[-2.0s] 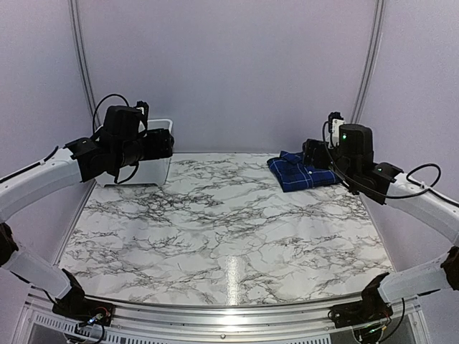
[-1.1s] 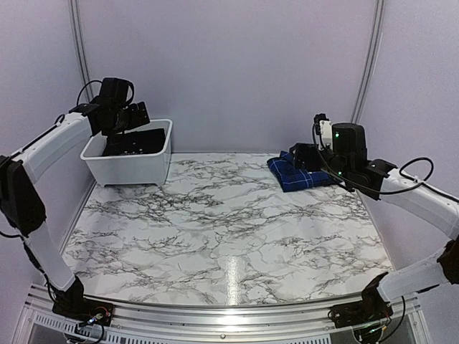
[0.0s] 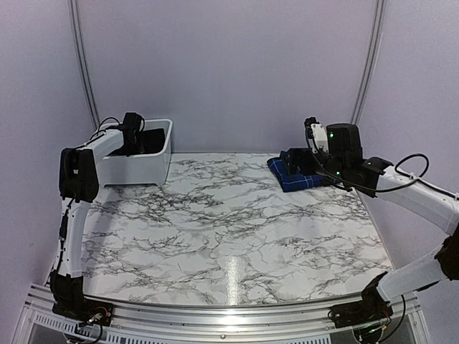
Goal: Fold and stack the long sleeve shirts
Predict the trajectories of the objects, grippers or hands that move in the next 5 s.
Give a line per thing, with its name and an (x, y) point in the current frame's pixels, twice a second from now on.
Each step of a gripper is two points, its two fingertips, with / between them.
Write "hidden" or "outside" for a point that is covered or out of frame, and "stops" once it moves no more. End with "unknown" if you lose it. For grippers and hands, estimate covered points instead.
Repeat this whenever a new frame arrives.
black long sleeve shirt: (134, 145) (130, 148) (128, 137) (136, 117) (185, 141) (221, 234) (221, 234) (221, 234) (220, 229) (220, 230) (223, 220)
robot's left gripper: (127, 156)/(136, 154) (124, 152)/(125, 152) (120, 117)/(120, 116) (124, 95)/(125, 95) (186, 118)/(186, 118) (200, 184)/(224, 184) (171, 226)/(192, 227) (181, 239)/(196, 239) (193, 231)/(193, 231) (199, 217)/(199, 217) (208, 179)/(218, 177)
robot's right gripper: (282, 157)/(308, 155) (277, 160)/(303, 158) (275, 162)/(300, 159) (273, 162)/(298, 158) (273, 160)/(299, 155) (259, 197)/(282, 185) (237, 259)/(254, 239) (237, 265)/(248, 254) (233, 248)/(242, 241) (237, 242)/(237, 242) (249, 172)/(249, 172)

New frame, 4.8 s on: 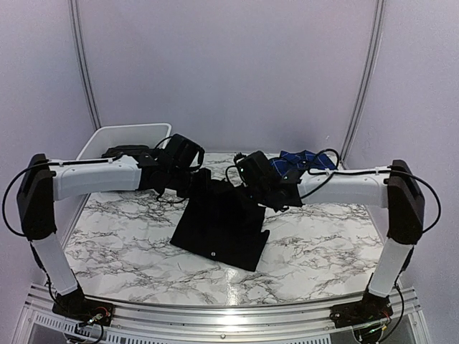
black long sleeve shirt: (222, 223) (225, 214) (225, 215) (225, 216) (225, 216) (225, 216) (229, 215) (232, 219) (230, 239) stops
robot's left gripper: (211, 188)/(211, 188) (186, 183)/(211, 178) (154, 188)/(171, 183) (147, 173)/(165, 168) (164, 182)/(187, 179) (196, 214)/(216, 214) (220, 212)/(221, 212) (214, 237)/(214, 237) (189, 296)/(203, 299) (196, 266)/(218, 269) (202, 282)/(219, 287)
robot's right gripper: (246, 190)/(246, 190) (255, 169)/(256, 169) (244, 156)/(259, 152) (241, 187)/(259, 180) (261, 230)/(278, 225) (255, 236)/(266, 234) (267, 230)/(267, 230) (253, 244)/(253, 244) (258, 299)/(267, 293) (249, 271)/(266, 264) (239, 269)/(255, 262)

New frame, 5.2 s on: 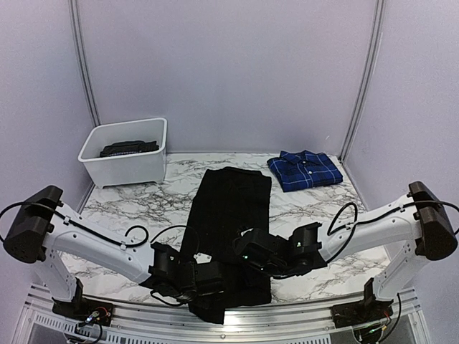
black long sleeve shirt: (229, 241) (227, 243) (226, 254) (226, 254) (226, 254) (226, 254) (226, 252) stops
robot's left gripper: (201, 294)/(204, 295) (186, 298)/(186, 298) (167, 299)/(175, 301) (163, 266)/(180, 267) (188, 286)/(202, 291) (184, 300)/(202, 308) (182, 298)/(204, 308) (194, 300)/(194, 300) (184, 309)/(184, 310) (179, 255)/(200, 258) (188, 243)/(212, 248)
robot's right gripper: (240, 270)/(255, 264) (247, 272)/(247, 272) (238, 302)/(245, 296) (237, 274)/(253, 267) (244, 263)/(259, 258) (240, 264)/(255, 259) (240, 260)/(255, 256) (242, 247)/(257, 244) (243, 247)/(257, 243) (240, 239)/(257, 233) (244, 236)/(262, 230)

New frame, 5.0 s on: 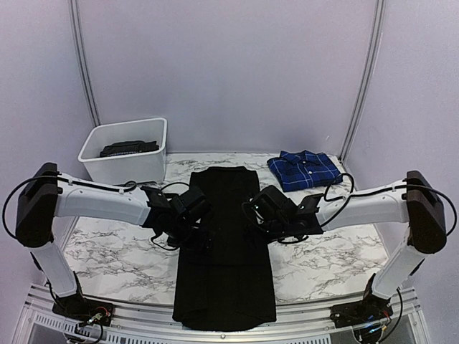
black long sleeve shirt: (225, 249) (225, 249) (225, 249) (224, 248) (225, 248) (225, 244) (226, 235) (229, 232) (234, 233) (234, 238) (234, 241)
robot's left gripper: (188, 244)/(212, 249) (196, 246)/(204, 248) (198, 232)/(201, 232) (197, 229)/(199, 229) (194, 228)/(197, 229) (174, 203)/(177, 203) (123, 164)/(124, 164) (88, 151)/(89, 150) (84, 134)/(86, 133) (117, 170)/(119, 169) (133, 207)/(155, 203)
robot's right gripper: (245, 237)/(262, 231) (246, 240)/(263, 233) (244, 247)/(261, 240) (250, 241)/(253, 240) (253, 229)/(255, 228) (280, 191)/(280, 191) (337, 135)/(337, 135) (362, 121)/(362, 121) (362, 128)/(363, 128) (325, 145)/(342, 146) (249, 193)/(265, 187)

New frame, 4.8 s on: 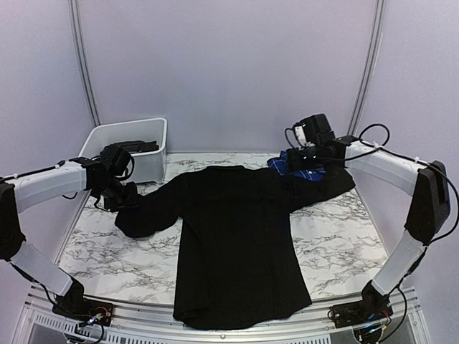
black long sleeve shirt: (234, 240) (235, 242) (234, 241) (233, 241) (228, 241) (226, 242) stops
robot's left gripper: (126, 207)/(139, 204) (142, 215)/(165, 211) (144, 221)/(158, 217) (138, 214)/(143, 212) (119, 207)/(121, 206) (105, 201)/(128, 191) (124, 195)/(150, 188) (168, 204)/(193, 202) (155, 208)/(177, 204) (154, 207)/(177, 203) (169, 199)/(192, 196)
robot's right gripper: (286, 163)/(304, 161) (219, 239)/(232, 233) (197, 286)/(211, 281) (191, 301)/(192, 301) (151, 298)/(152, 297) (159, 287)/(179, 276) (239, 217)/(258, 215) (290, 213)/(305, 217) (304, 201)/(317, 206) (324, 168)/(337, 175) (332, 160)/(342, 165)

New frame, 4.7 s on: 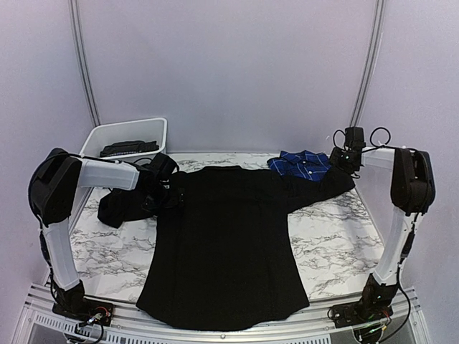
robot's left gripper: (161, 207)/(184, 204) (170, 191)/(194, 187) (171, 192)/(195, 188) (172, 190)/(196, 186) (184, 192)/(206, 182) (206, 216)/(224, 201) (210, 216)/(224, 204) (210, 214)/(224, 203) (210, 213)/(225, 202) (215, 213)/(230, 202) (224, 216)/(239, 205)
robot's right gripper: (331, 160)/(343, 166) (329, 165)/(339, 170) (337, 171)/(339, 172) (344, 162)/(344, 162) (282, 163)/(282, 163) (244, 201)/(245, 201) (255, 216)/(266, 213) (240, 218)/(256, 212) (246, 221)/(256, 217) (255, 212)/(255, 212) (252, 203)/(252, 203)

